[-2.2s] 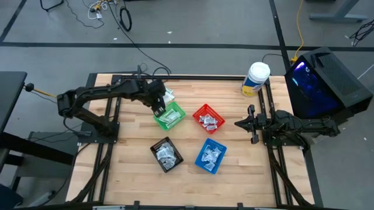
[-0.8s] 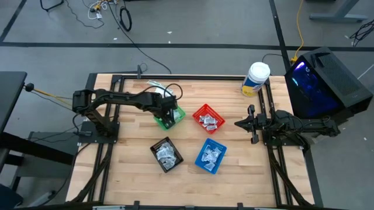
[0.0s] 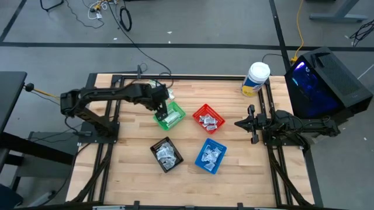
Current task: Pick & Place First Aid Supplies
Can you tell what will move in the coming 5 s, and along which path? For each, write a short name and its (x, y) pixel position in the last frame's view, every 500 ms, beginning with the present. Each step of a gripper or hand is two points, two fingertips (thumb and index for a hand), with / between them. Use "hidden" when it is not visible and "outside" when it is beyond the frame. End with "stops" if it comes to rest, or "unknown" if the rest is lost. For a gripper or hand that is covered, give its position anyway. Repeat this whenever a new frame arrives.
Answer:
robot's left gripper: (159, 105)/(164, 113) (152, 94)/(159, 98) (148, 92)/(156, 90) (147, 95)/(154, 90) (146, 100)/(154, 94) (147, 100)/(155, 93) (147, 103)/(156, 96) (148, 100)/(156, 93) (149, 101)/(157, 94) (150, 100)/(155, 96) (151, 99)/(154, 96)

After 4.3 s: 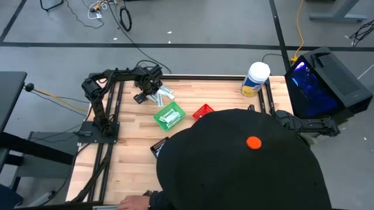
white and green packet: (151, 96) (151, 96) (151, 96) (152, 95) (156, 95) (162, 101) (166, 111) (168, 116) stops
robot's left gripper: (150, 100)/(155, 95) (151, 99)/(155, 96) (151, 99)/(154, 96) (151, 96)/(154, 94) (156, 96)/(160, 94) (167, 99)/(171, 98) (172, 106)/(176, 107) (172, 110)/(175, 113) (167, 112)/(170, 115) (167, 111)/(172, 115) (166, 104)/(171, 109)

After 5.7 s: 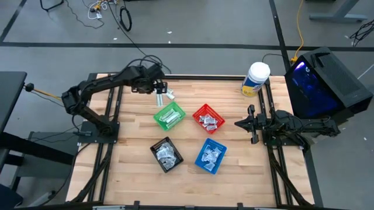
robot's left gripper: (151, 91)/(160, 91) (151, 95)/(162, 93) (154, 97)/(165, 96) (154, 98)/(165, 96) (153, 99)/(164, 97) (154, 98)/(165, 96) (155, 101)/(166, 99) (155, 101)/(166, 100) (158, 101)/(163, 100) stops

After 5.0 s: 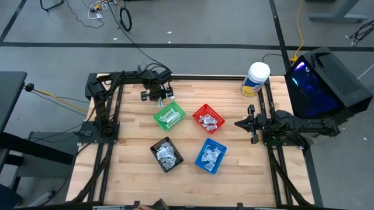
white and green packet: (160, 98) (160, 96) (163, 100) (167, 110) (168, 115) stops
robot's left gripper: (159, 101)/(163, 100) (159, 96)/(163, 96) (163, 99)/(167, 99) (167, 108)/(171, 108) (168, 111)/(172, 112) (168, 110)/(171, 113) (168, 110)/(171, 113) (167, 109)/(173, 114) (168, 99)/(174, 104) (165, 92)/(171, 95) (163, 87)/(168, 93)

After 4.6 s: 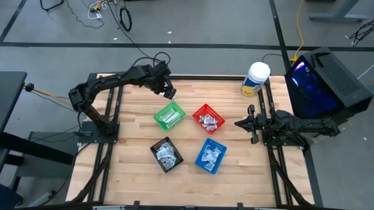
robot's left gripper: (164, 91)/(171, 95) (163, 86)/(168, 92) (161, 84)/(166, 89) (153, 80)/(161, 80) (157, 77)/(161, 83) (156, 69)/(161, 75) (154, 71)/(162, 71) (157, 69)/(164, 69) (160, 75)/(167, 76) (153, 83)/(161, 84) (151, 81)/(158, 83)

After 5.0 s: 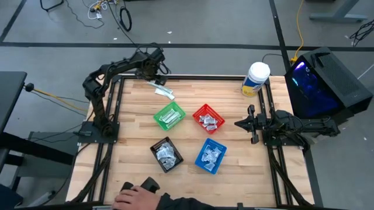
human hand: (126, 209)/(113, 205) (131, 209)/(118, 204) (134, 209)/(122, 204) (138, 209)/(126, 202) (141, 209)/(130, 200) (141, 209)/(130, 199) (142, 209)/(131, 200) (142, 209)/(131, 200) (141, 209)/(130, 201) (139, 209)/(127, 203) (134, 209)/(122, 207)
robot's left gripper: (151, 81)/(158, 83) (156, 84)/(163, 86) (157, 86)/(165, 86) (160, 90)/(167, 89) (160, 91)/(168, 89) (161, 91)/(167, 90) (163, 91)/(166, 90) (164, 91)/(165, 91) (164, 91)/(165, 91) (165, 89)/(165, 89) (165, 83)/(165, 83)

